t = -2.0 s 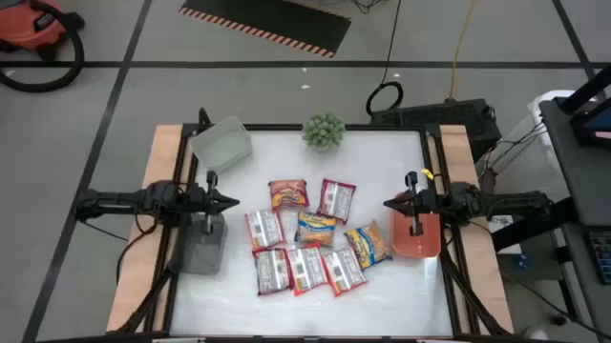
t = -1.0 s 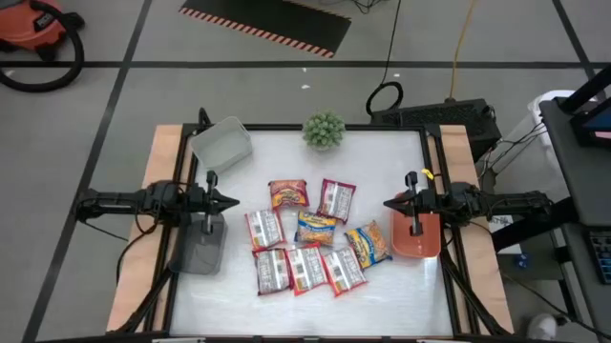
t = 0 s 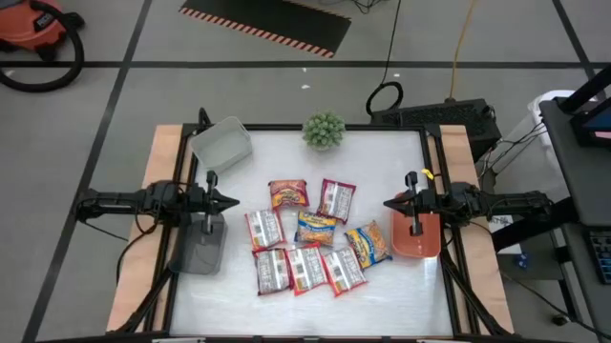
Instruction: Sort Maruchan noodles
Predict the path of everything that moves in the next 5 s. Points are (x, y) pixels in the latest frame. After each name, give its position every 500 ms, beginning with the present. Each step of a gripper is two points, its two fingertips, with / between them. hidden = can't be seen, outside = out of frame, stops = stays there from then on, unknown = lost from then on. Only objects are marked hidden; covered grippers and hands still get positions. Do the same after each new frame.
robot's left gripper: (239, 204)/(239, 204) (239, 204)/(239, 204) (239, 204)/(239, 204) (239, 204)/(239, 204) (239, 204)/(239, 204) (239, 204)/(239, 204) (239, 204)/(239, 204) (239, 203)/(239, 203) (222, 189)/(222, 189) (210, 173)/(210, 173) (223, 178)/(223, 178)

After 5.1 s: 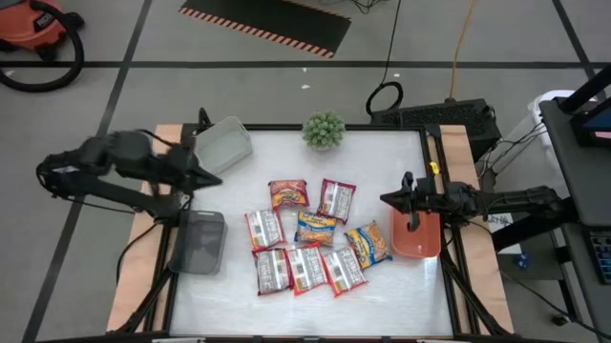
robot's left gripper: (227, 184)/(227, 184) (248, 199)/(248, 200) (256, 202)/(256, 202) (255, 196)/(255, 196) (255, 198)/(255, 198) (265, 198)/(266, 204) (271, 199)/(276, 211) stops
robot's right gripper: (380, 198)/(380, 198) (377, 202)/(377, 202) (371, 192)/(371, 192) (342, 180)/(342, 180) (330, 187)/(330, 187) (327, 193)/(327, 193) (328, 193)/(328, 193) (328, 191)/(328, 191) (328, 187)/(328, 187) stops

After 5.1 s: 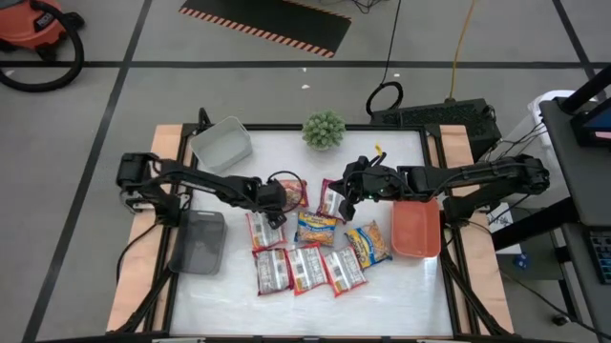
maroon and yellow noodle packet: (288, 193) (290, 192) (292, 192) (293, 192) (295, 193) (296, 199) (296, 205) (297, 208) (299, 206) (303, 205) (307, 204)
red and white noodle packet: (266, 230) (267, 225) (268, 223) (270, 221) (274, 219) (273, 212) (270, 205) (271, 203) (272, 202) (277, 197) (282, 192)
robot's left gripper: (271, 199)/(278, 209) (273, 196)/(280, 207) (276, 199)/(278, 204) (277, 199)/(277, 199) (282, 193)/(282, 193) (286, 195)/(286, 196) (287, 195)/(287, 195) (288, 195)/(288, 195) (288, 195)/(288, 196) (288, 195)/(287, 196) (283, 189)/(283, 196)
robot's right gripper: (328, 186)/(328, 186) (328, 186)/(328, 186) (328, 186)/(328, 186) (328, 186)/(328, 186) (328, 185)/(328, 185) (329, 183)/(329, 183) (323, 198)/(326, 190) (306, 214)/(308, 196) (298, 216)/(298, 201) (298, 211)/(298, 204) (305, 209)/(305, 202)

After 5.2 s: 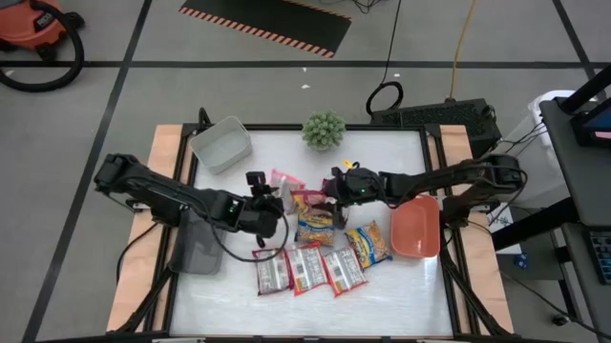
maroon and yellow noodle packet: (308, 203) (330, 198) (354, 208) (364, 208) (378, 208) (393, 208) (408, 206) (412, 205) (411, 203) (408, 216) (410, 229)
robot's right gripper: (311, 206)/(311, 198) (334, 205)/(335, 197) (357, 211)/(358, 203) (369, 211)/(371, 205) (379, 212)/(381, 206) (396, 216)/(399, 211) (411, 209)/(415, 204) (415, 208)/(420, 204) (413, 206)/(419, 202) (405, 213)/(412, 206) (397, 207)/(403, 201)

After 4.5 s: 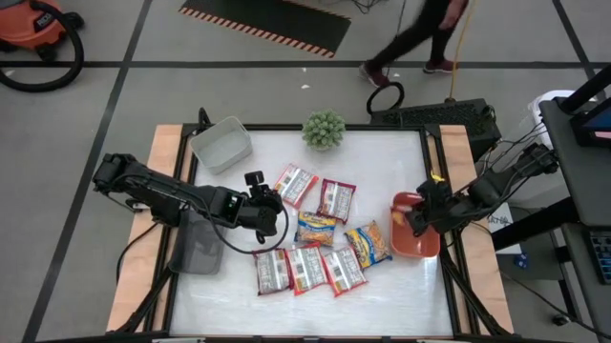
maroon and yellow noodle packet: (408, 216) (410, 229) (411, 234) stops
blue and yellow noodle packet: (368, 245) (368, 245) (368, 245) (368, 245) (368, 245) (368, 245) (369, 245) (372, 245) (366, 239) (346, 220) (331, 198)
robot's left gripper: (277, 190)/(279, 200) (282, 193)/(284, 204) (282, 189)/(284, 200) (284, 192)/(285, 203) (284, 192)/(286, 203) (283, 192)/(285, 203) (283, 192)/(285, 203) (283, 192)/(285, 203) (283, 192)/(285, 203) (286, 191)/(288, 201) (298, 191)/(302, 204)
robot's right gripper: (405, 213)/(412, 206) (397, 207)/(403, 201) (368, 205)/(371, 196) (348, 205)/(351, 197) (336, 226)/(340, 217) (336, 241)/(338, 231) (346, 237)/(347, 227) (351, 236)/(351, 233) (346, 232)/(346, 232) (337, 205)/(337, 205) (331, 182)/(331, 182)

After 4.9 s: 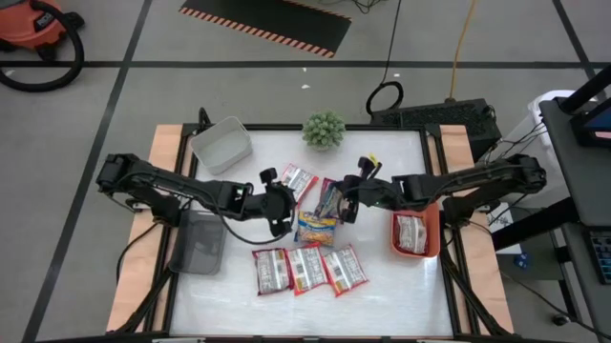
blue and yellow noodle packet: (330, 200) (333, 191) (327, 192) (323, 193) (322, 193) (305, 184) (267, 157) (240, 141) (231, 142) (221, 142) (219, 143)
robot's left gripper: (295, 190)/(298, 201) (313, 191)/(319, 209) (316, 185)/(323, 201) (313, 183)/(320, 199) (315, 187)/(318, 195) (304, 183)/(307, 193) (259, 159)/(262, 169) (231, 130)/(235, 138) (218, 122)/(223, 129) (217, 135)/(222, 141) (215, 136)/(222, 144)
robot's right gripper: (332, 185)/(332, 185) (330, 178)/(330, 178) (325, 179)/(325, 179) (315, 183)/(315, 183) (315, 183)/(315, 183) (322, 181)/(323, 178) (342, 190)/(344, 185) stops

